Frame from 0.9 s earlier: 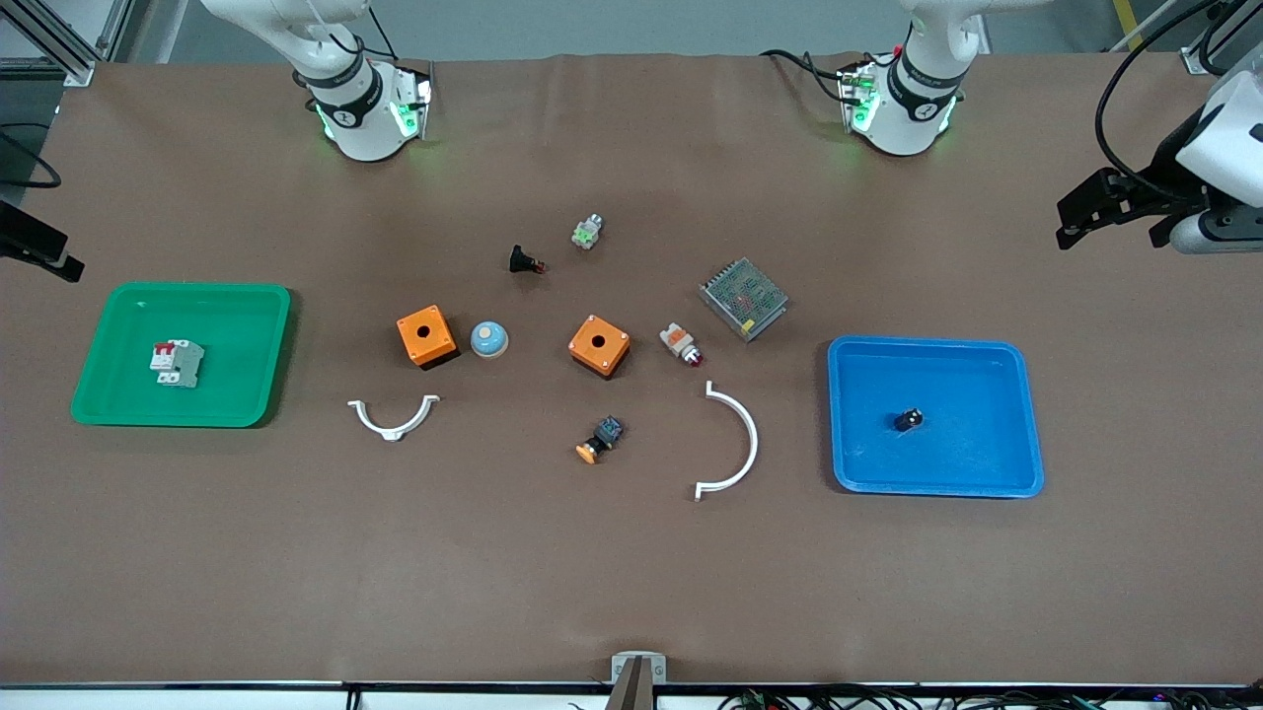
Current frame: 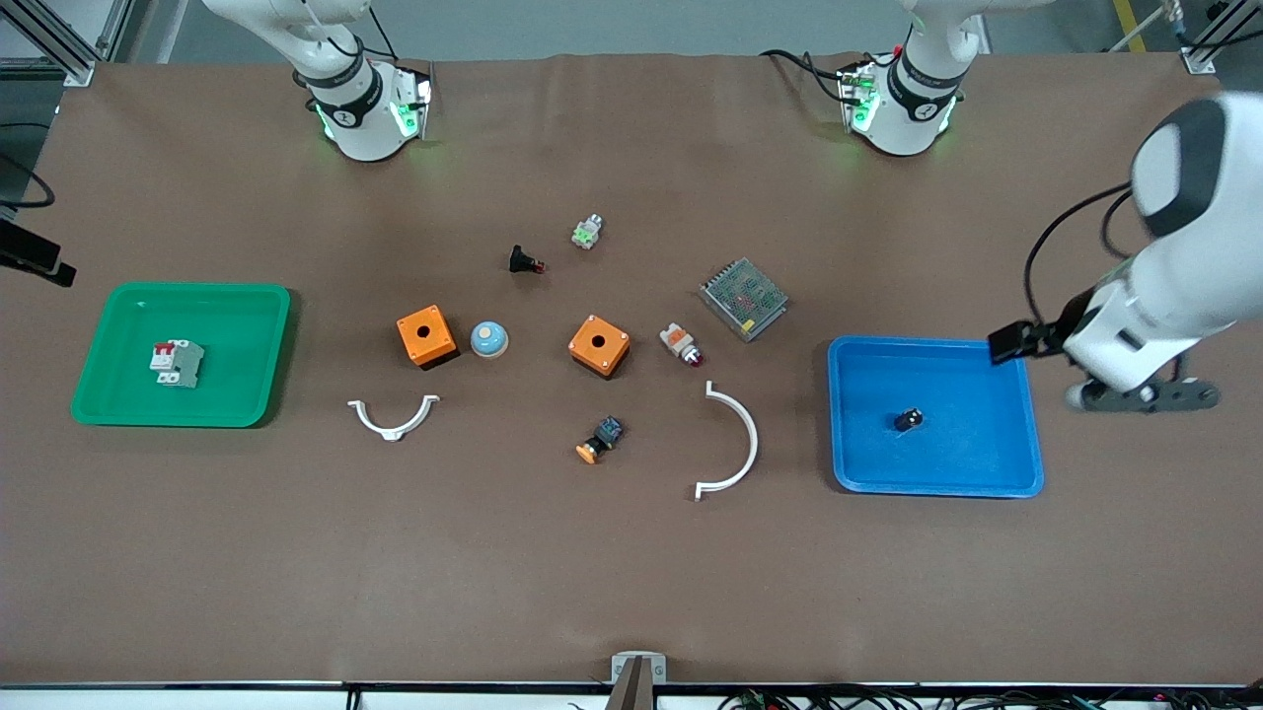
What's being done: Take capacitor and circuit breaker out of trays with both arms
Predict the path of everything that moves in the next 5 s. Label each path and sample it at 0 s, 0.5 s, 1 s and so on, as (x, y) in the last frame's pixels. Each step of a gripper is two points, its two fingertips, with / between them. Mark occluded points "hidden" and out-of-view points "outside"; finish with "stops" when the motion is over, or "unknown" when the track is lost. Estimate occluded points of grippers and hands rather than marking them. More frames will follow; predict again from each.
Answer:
white and red circuit breaker: (178, 363) (178, 363) (178, 363) (178, 363) (178, 363) (174, 360) (154, 345) (240, 332) (373, 350) (479, 385) (504, 393)
small black capacitor: (908, 420) (908, 420) (908, 420) (908, 420) (908, 421) (899, 424) (830, 406) (750, 397) (699, 396) (677, 398) (679, 410)
robot's left gripper: (997, 357)/(1068, 356) (915, 414)/(972, 408) (891, 428)/(941, 421) (892, 422)/(926, 417) (895, 421)/(915, 418) (908, 436)/(927, 434) (847, 420)/(869, 419) (749, 412)/(769, 408) (711, 409)/(730, 406) (691, 407)/(709, 404) (692, 421)/(711, 418)
robot's right gripper: outside/(70, 278) outside/(49, 329) (67, 348)/(121, 351) (115, 356)/(166, 358) (140, 351)/(183, 352) (158, 351)/(179, 352) (147, 346)/(169, 346) (176, 315)/(203, 316) (398, 329)/(423, 333) (469, 368)/(493, 371) (492, 378)/(514, 381)

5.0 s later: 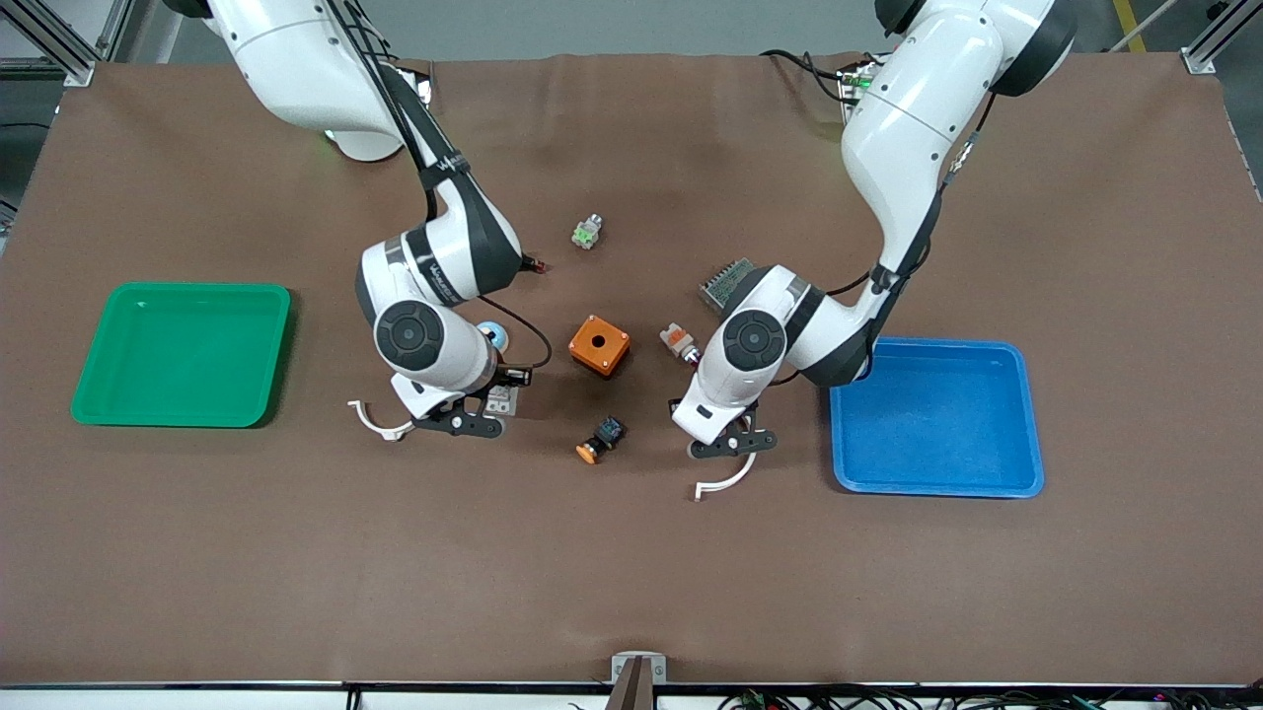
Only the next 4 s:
small black capacitor: (679, 410) hidden (705, 420) stops
robot's left gripper: (692, 420)/(710, 418) (687, 435)/(732, 428) (745, 458)/(806, 446) (886, 458)/(958, 452) (977, 438)/(1058, 439) (1036, 408)/(1123, 407) (1083, 331)/(1176, 329) (1069, 277)/(1158, 277) (1028, 240)/(1114, 244)
robot's right gripper: (490, 377)/(513, 380) (506, 382)/(527, 385) (475, 355)/(523, 361) (356, 259)/(418, 268) (222, 252)/(284, 261) (102, 247)/(167, 253) (18, 244)/(96, 250) (31, 252)/(115, 257) (21, 259)/(106, 265)

